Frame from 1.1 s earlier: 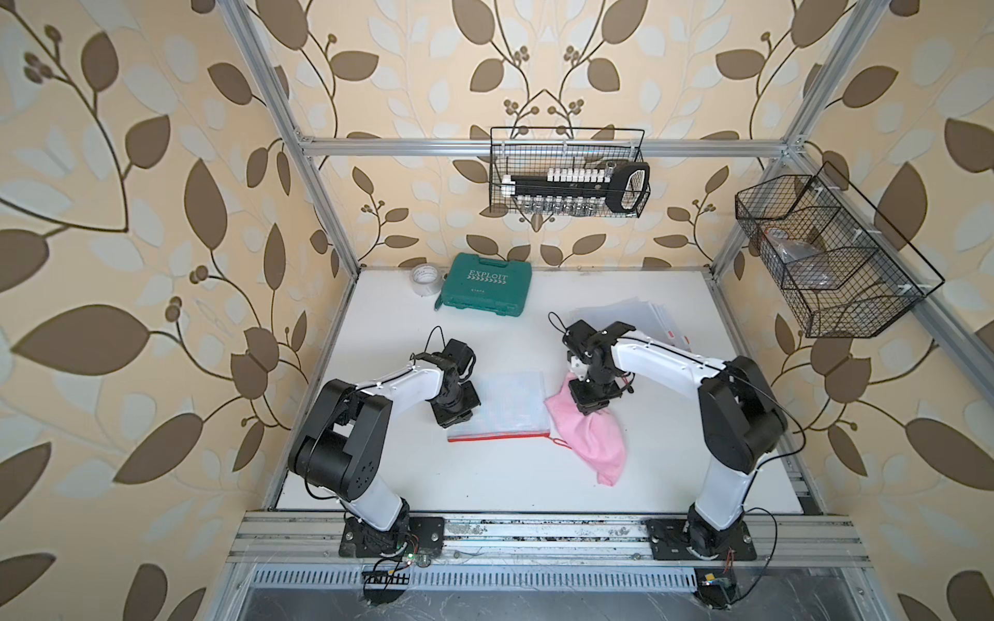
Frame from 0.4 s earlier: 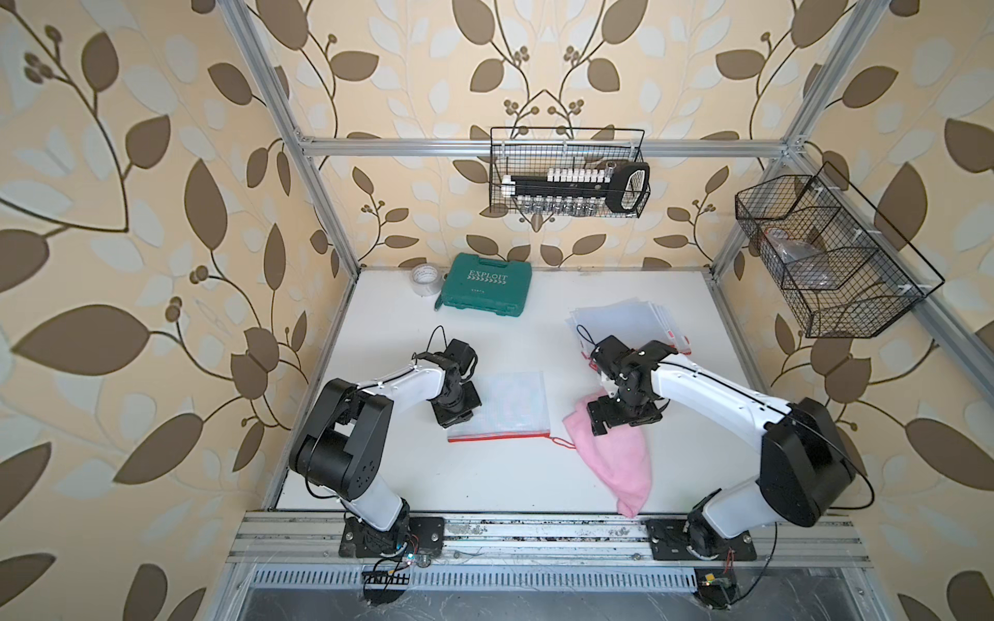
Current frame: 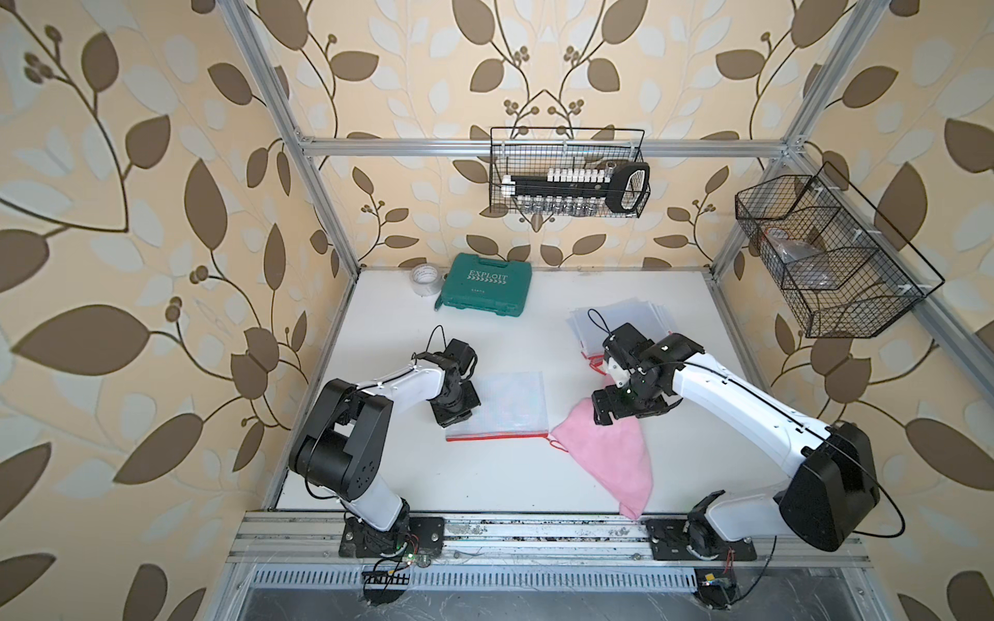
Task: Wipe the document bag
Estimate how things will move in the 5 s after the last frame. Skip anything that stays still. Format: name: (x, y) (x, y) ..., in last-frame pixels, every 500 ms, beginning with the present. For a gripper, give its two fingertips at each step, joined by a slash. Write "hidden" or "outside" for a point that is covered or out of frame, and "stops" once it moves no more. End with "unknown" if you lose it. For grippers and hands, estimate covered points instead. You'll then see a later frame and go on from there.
translucent document bag with red zipper: (497, 405) (497, 405) (497, 405) (492, 387) (488, 368) (550, 333) (596, 330) (612, 329) stops
robot's left gripper: (465, 417)/(466, 417) (465, 417)/(465, 417) (465, 417)/(465, 417) (465, 417)/(465, 417) (451, 403)/(466, 394) (448, 373)/(465, 364) (453, 373)/(471, 365) (454, 369)/(474, 362) (453, 369)/(475, 360) (411, 360)/(449, 347) (389, 366)/(426, 358)
robot's right gripper: (598, 421)/(637, 414) (538, 402)/(559, 402) (535, 418)/(554, 423) (526, 415)/(534, 420) (520, 376)/(521, 376) (614, 344)/(614, 344) (648, 339)/(648, 339) (651, 334)/(652, 334) (642, 329)/(677, 321) (625, 342)/(665, 340) (640, 342)/(678, 346)

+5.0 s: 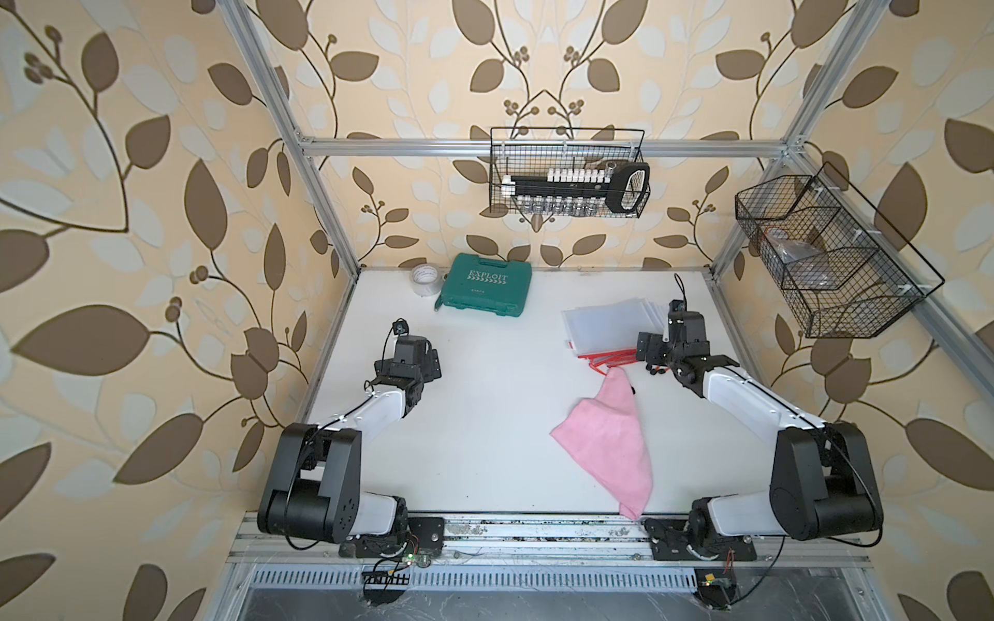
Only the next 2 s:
robot's right gripper: (640, 342)/(678, 346) (659, 355)/(697, 363) (651, 351)/(690, 356) stops

